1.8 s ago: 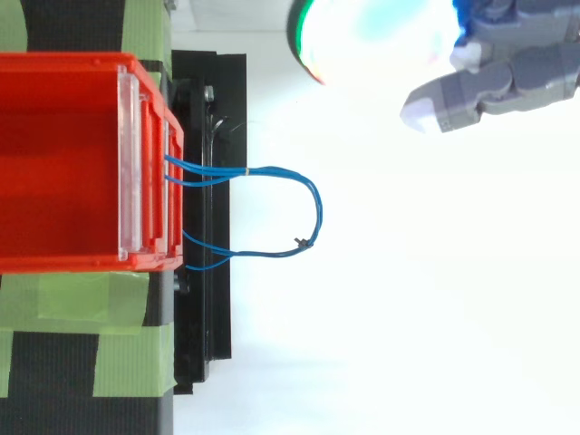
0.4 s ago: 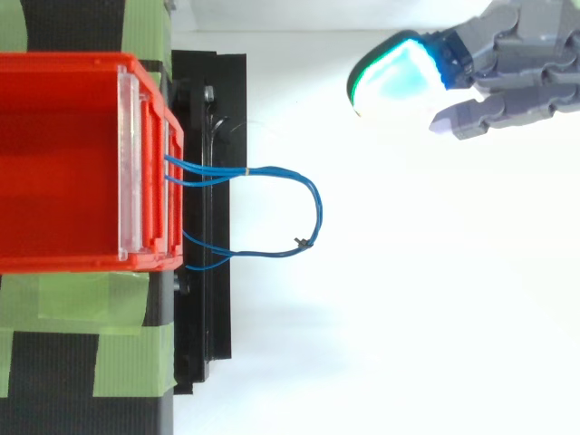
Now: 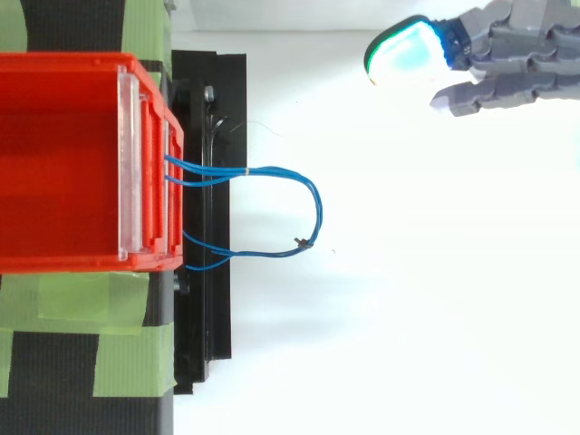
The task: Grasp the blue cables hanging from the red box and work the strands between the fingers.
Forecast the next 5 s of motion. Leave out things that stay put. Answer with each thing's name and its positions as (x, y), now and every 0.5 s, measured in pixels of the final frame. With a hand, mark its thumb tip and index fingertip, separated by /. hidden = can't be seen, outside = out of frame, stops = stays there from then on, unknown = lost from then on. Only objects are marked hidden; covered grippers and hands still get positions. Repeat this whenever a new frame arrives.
five-fingered robot hand: (578, 150)/(373, 73) (471, 164)/(319, 76) (408, 190)/(269, 89) (358, 212)/(229, 100) (355, 222)/(229, 104) (348, 241)/(228, 120) (334, 258)/(217, 133) (324, 253)/(216, 123) (320, 220)/(228, 91) (322, 212)/(241, 75) (316, 209)/(241, 76)

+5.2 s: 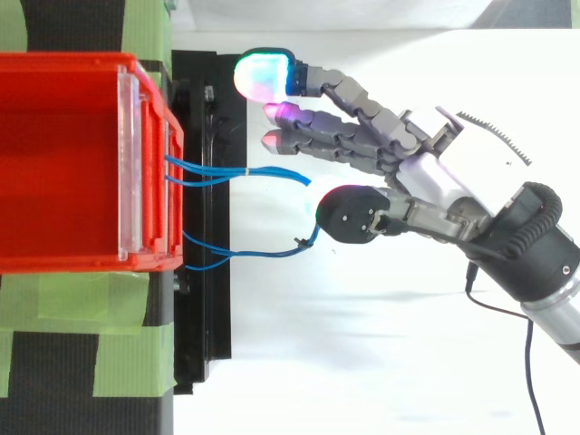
blue cable bundle: (253, 199) (253, 199) (253, 199) (253, 199) (259, 204) (267, 208) (278, 211) (283, 207) (278, 208) (277, 209) (282, 217)
five-fingered robot hand: (311, 208)/(237, 79) (304, 197)/(237, 72) (289, 201)/(231, 71) (276, 218)/(223, 89) (271, 229)/(217, 99) (266, 242)/(212, 119) (262, 257)/(209, 152) (252, 271)/(201, 181) (238, 276)/(196, 201) (235, 279)/(197, 219) (247, 284)/(210, 231)

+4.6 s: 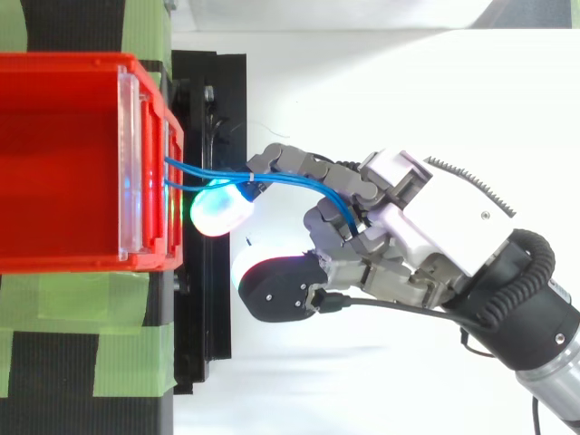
blue cable bundle: (277, 209) (283, 219) (289, 228) (295, 237) stops
five-fingered robot hand: (235, 279)/(198, 222) (250, 286)/(213, 234) (264, 292)/(228, 245) (279, 299)/(243, 256) (282, 294)/(248, 253) stops

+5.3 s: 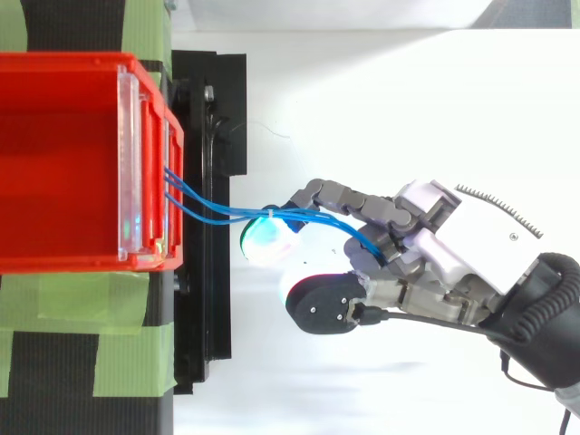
blue cable bundle: (295, 237) (295, 237) (290, 224) (288, 217) (288, 213) (290, 208) (297, 207) (304, 205) (308, 182) (308, 172) (310, 177)
five-fingered robot hand: (282, 295)/(249, 255) (282, 294)/(249, 255) (256, 286)/(227, 246) (227, 251)/(203, 216) (215, 235)/(195, 205) (205, 227)/(190, 198) (217, 220)/(210, 208) (231, 212)/(231, 215) (242, 170)/(246, 187) (238, 148)/(248, 170) (228, 144)/(243, 166)

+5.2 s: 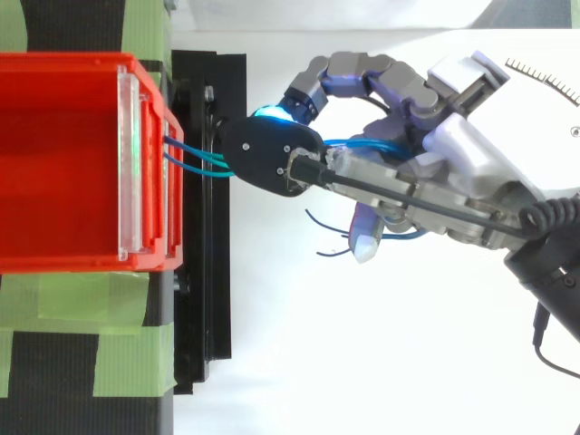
blue cable bundle: (313, 179) (313, 186) (318, 186) (321, 188) (320, 190) (322, 187) (324, 184) (323, 187) (321, 190) (319, 189) (320, 184)
five-fingered robot hand: (225, 142)/(242, 164) (227, 151)/(246, 173) (240, 148)/(254, 179) (247, 155)/(264, 184) (246, 163)/(267, 191) (250, 156)/(258, 182) (253, 151)/(245, 167) (251, 161)/(248, 170) (247, 185)/(253, 179) (245, 192)/(256, 180) (246, 181)/(256, 172)

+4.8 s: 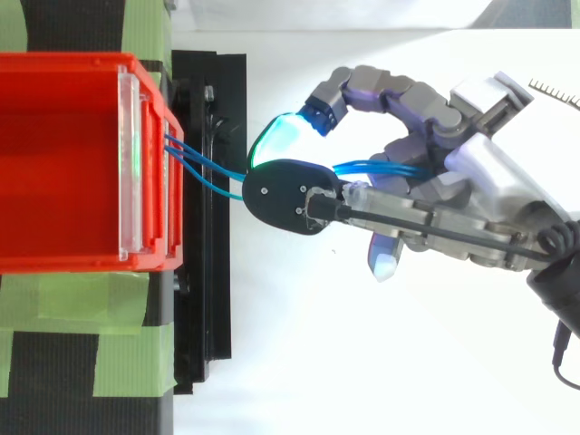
blue cable bundle: (320, 185) (321, 183) (319, 194) (314, 221) (308, 237) (306, 242) (304, 245) (304, 249) (304, 253) (303, 249) (303, 240)
five-fingered robot hand: (246, 183)/(256, 173) (247, 178)/(255, 170) (245, 191)/(250, 182) (236, 225)/(240, 212) (230, 240)/(230, 226) (230, 231)/(221, 229) (232, 240)/(218, 236) (227, 276)/(234, 256) (230, 276)/(237, 263) (222, 261)/(236, 259) (219, 244)/(233, 245)

